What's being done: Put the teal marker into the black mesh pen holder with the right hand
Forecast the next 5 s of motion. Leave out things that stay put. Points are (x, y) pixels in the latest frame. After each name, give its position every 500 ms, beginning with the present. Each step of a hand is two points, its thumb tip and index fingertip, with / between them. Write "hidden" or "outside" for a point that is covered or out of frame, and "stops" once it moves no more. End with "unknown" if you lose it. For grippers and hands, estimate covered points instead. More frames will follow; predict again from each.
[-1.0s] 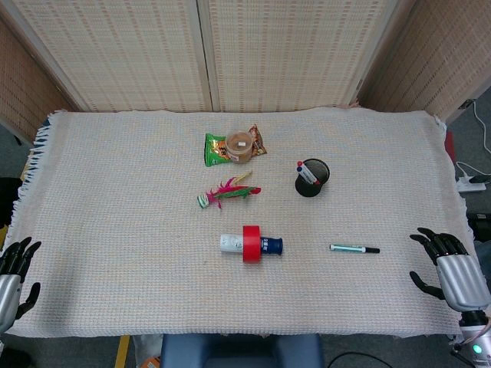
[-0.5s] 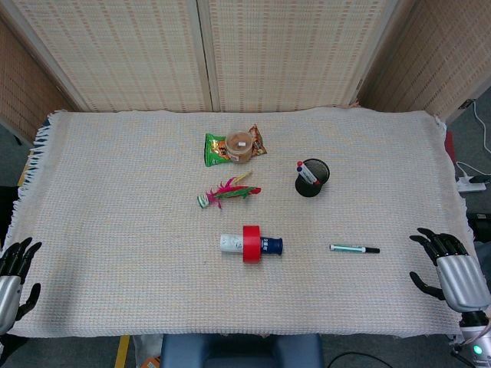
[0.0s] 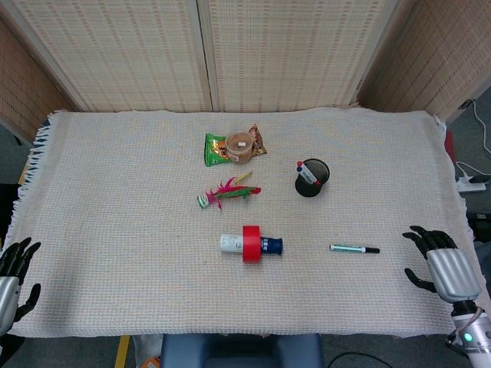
teal marker: (354, 248) (354, 248) (354, 248) (354, 248) (354, 248) (354, 249) (354, 249) (353, 248) (350, 245) (344, 237) (330, 198)
left robot hand: (38, 284)/(41, 243) (36, 284)/(38, 242) (35, 284)/(37, 242) (33, 283)/(35, 243) (32, 283)/(35, 243) stops
right robot hand: (406, 269)/(402, 235) (373, 252)/(361, 224) (353, 260)/(340, 235) (346, 254)/(338, 235) (347, 255)/(338, 236) (345, 253)/(340, 242) (344, 253)/(343, 244) (343, 251)/(343, 245) (340, 248)/(340, 241) (334, 241)/(334, 233) (321, 206)/(319, 185)

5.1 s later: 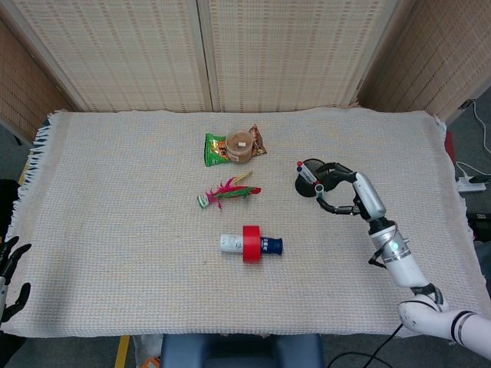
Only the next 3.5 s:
teal marker: (327, 189) (338, 153) (332, 153) (324, 160) (318, 167) (313, 172) (309, 177) (308, 179)
right robot hand: (318, 198)/(316, 173) (338, 152)/(338, 127) (330, 152)/(331, 130) (323, 159)/(324, 140) (316, 168)/(317, 148) (315, 175)/(313, 147) (319, 177)/(311, 135) (355, 202)/(350, 174)

